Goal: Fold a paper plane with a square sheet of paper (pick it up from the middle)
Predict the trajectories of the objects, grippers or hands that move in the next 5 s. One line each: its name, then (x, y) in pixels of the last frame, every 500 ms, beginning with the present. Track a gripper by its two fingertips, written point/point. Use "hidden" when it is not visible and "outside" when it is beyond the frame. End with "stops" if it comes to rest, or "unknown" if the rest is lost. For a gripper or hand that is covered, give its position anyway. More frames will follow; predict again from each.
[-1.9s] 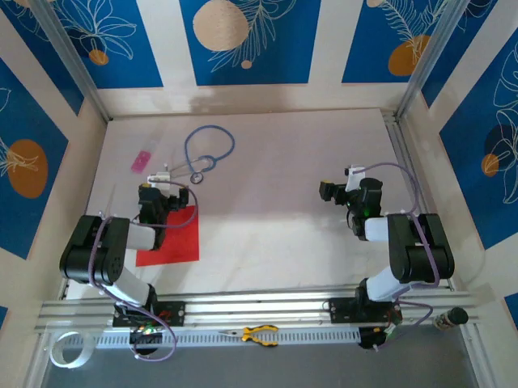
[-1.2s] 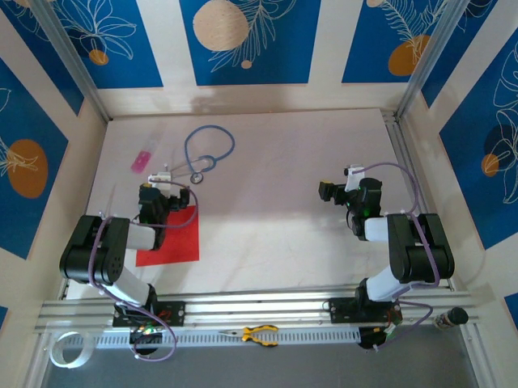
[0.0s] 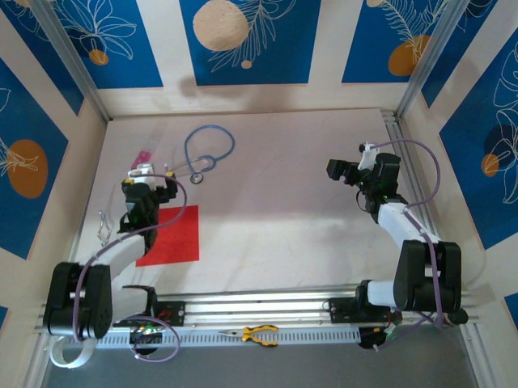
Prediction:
red square paper sheet: (168, 235) (168, 235) (169, 235) (177, 235) (187, 237) (186, 240) (186, 240) (186, 240) (186, 240) (199, 237) (215, 232)
robot's left gripper: (136, 179)/(166, 174) (151, 200)/(176, 189) (165, 226)/(188, 213) (171, 232)/(193, 219) (186, 236)/(209, 224) (174, 221)/(200, 212) (174, 220)/(201, 215) (175, 225)/(199, 221) (175, 239)/(199, 236) (196, 233)/(220, 232) (209, 225)/(234, 224)
robot's right gripper: (332, 162)/(357, 164) (323, 170)/(339, 183) (310, 181)/(328, 194) (304, 197)/(320, 212) (306, 197)/(322, 210) (326, 196)/(343, 211) (332, 193)/(346, 208) (316, 196)/(330, 209) (298, 203)/(314, 213) (289, 220)/(307, 231) (290, 223)/(309, 235)

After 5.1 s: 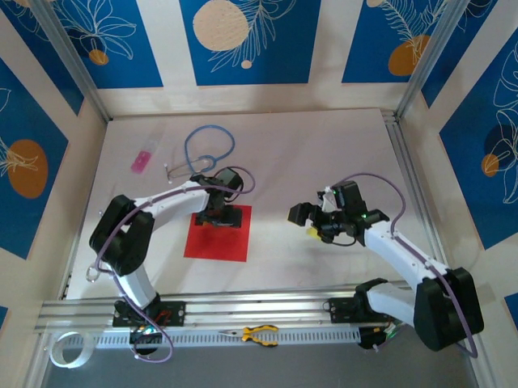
red square paper sheet: (219, 231) (220, 232) (222, 234) (223, 234) (223, 234) (224, 234) (225, 234) (226, 233) (239, 227) (274, 213) (275, 222)
robot's left gripper: (207, 222)/(233, 224) (208, 223)/(231, 228) (211, 230)/(235, 229) (208, 228)/(233, 227) (208, 231)/(234, 230) (209, 233)/(234, 231) (211, 233)/(234, 231) (217, 231)/(232, 230) (233, 221)/(242, 220) (266, 211)/(273, 208) (268, 221)/(274, 217)
robot's right gripper: (289, 219)/(308, 231) (286, 217)/(305, 229) (287, 217)/(306, 230) (287, 216)/(306, 229) (287, 216)/(306, 230) (287, 218)/(306, 232) (287, 219)/(307, 234) (287, 217)/(307, 231) (296, 210)/(315, 225) (306, 200)/(323, 216) (303, 201)/(317, 213)

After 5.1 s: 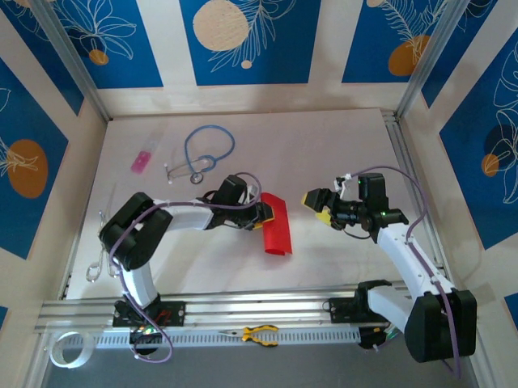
red square paper sheet: (275, 224) (272, 229) (271, 230) (271, 230) (270, 229) (268, 229) (267, 229) (263, 229) stops
robot's left gripper: (267, 222)/(274, 218) (261, 226)/(269, 222) (259, 227)/(267, 223) (256, 227)/(267, 223) (253, 226)/(266, 222) (251, 226)/(264, 222) (250, 225)/(263, 222) (245, 226)/(257, 224) stops
robot's right gripper: (303, 201)/(317, 214) (300, 205)/(313, 217) (293, 209)/(307, 221) (291, 211)/(305, 223) (289, 211)/(304, 222) (288, 211)/(303, 222) (286, 214)/(299, 224) (283, 220)/(293, 227) stops

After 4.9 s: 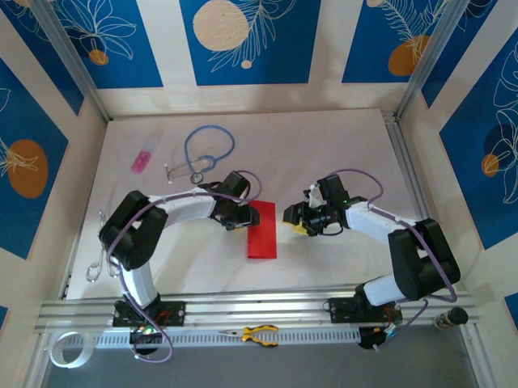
red square paper sheet: (261, 230) (261, 230) (261, 230) (261, 230) (261, 230) (261, 230) (261, 230) (263, 229) (266, 223) (271, 215) (272, 215)
robot's left gripper: (242, 226)/(255, 224) (242, 227)/(256, 224) (242, 227)/(256, 225) (242, 227)/(256, 225) (242, 227)/(256, 226) (242, 227)/(257, 226) (242, 227)/(256, 226) (242, 227)/(256, 226) (243, 219)/(260, 217) (264, 200)/(264, 200) (270, 206)/(271, 206)
robot's right gripper: (283, 221)/(294, 228) (284, 220)/(295, 227) (284, 220)/(295, 227) (284, 220)/(295, 227) (285, 221)/(295, 227) (284, 226)/(284, 226) (271, 227)/(271, 227) (268, 228)/(268, 228) (274, 219)/(274, 219) (279, 214)/(279, 214) (279, 214)/(279, 214)

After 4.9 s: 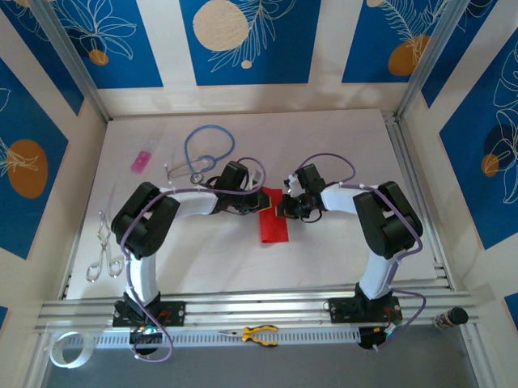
robot's left gripper: (270, 206)/(271, 206) (265, 216)/(265, 215) (261, 216)/(262, 216) (265, 221)/(265, 221) (261, 227)/(261, 227) (266, 226)/(267, 225) (256, 238)/(257, 237) (268, 221)/(269, 221) (263, 236)/(264, 236) (260, 243)/(261, 243) (266, 235)/(267, 235)

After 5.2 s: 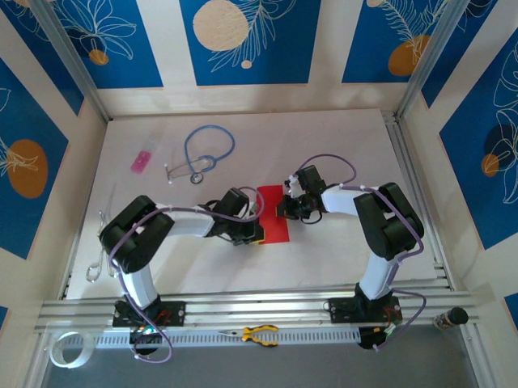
robot's left gripper: (263, 240)/(264, 240) (264, 250)/(265, 250) (259, 220)/(260, 220) (263, 208)/(263, 208) (261, 211)/(262, 211) (264, 199)/(264, 199) (261, 203)/(262, 202) (261, 198)/(262, 198) (259, 197)/(260, 196) (254, 190)/(255, 190) (253, 179)/(254, 178)

